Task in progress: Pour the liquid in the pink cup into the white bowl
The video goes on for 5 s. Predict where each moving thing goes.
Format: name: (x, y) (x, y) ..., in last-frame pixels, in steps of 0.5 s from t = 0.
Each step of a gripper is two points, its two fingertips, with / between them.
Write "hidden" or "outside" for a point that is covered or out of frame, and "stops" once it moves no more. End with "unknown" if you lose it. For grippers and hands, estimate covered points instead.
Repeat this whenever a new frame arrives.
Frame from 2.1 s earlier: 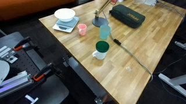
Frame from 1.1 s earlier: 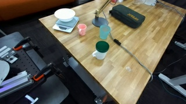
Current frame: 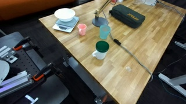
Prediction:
gripper: outside outside outside (81, 8)/(66, 2) (84, 10)/(69, 4) (84, 16)/(71, 10) (86, 25)/(74, 20) (84, 30)/(73, 24) (84, 31)/(73, 25) (84, 34)/(73, 29) (83, 34)/(76, 30)

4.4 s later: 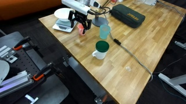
pink cup: (82, 29) (83, 29) (83, 29) (80, 25) (77, 20) (73, 16) (72, 14) (70, 12) stops
gripper: (83, 34)/(73, 28) (84, 34)/(76, 30) (81, 33)/(78, 32) (82, 34)/(80, 33) (81, 27)/(79, 27) (72, 18)/(70, 18) (71, 16)/(69, 16) (71, 15)/(69, 16) (68, 8)/(66, 8) (68, 6)/(66, 7) (72, 6)/(70, 7)

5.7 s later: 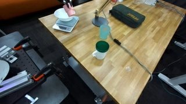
pink cup: (69, 10) (66, 8) (68, 3) (71, 2) (72, 0) (71, 0) (71, 0) (71, 0) (70, 0) (67, 4) (66, 11)
gripper: (71, 6)/(69, 6) (69, 4)/(67, 4) outside outside outside outside outside outside outside outside (68, 6)/(66, 6)

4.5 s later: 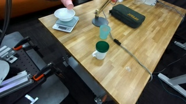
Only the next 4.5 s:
pink cup: (67, 3) (66, 11) (67, 18) (68, 26) (69, 31) (69, 32) (68, 33) stops
gripper: outside (69, 5)/(66, 5) (64, 15)/(62, 15) (66, 25)/(64, 25) (65, 35)/(63, 35) (64, 36)/(62, 36) (61, 35)/(60, 35) (63, 34)/(57, 32) (58, 28)/(50, 27) (56, 26)/(48, 25)

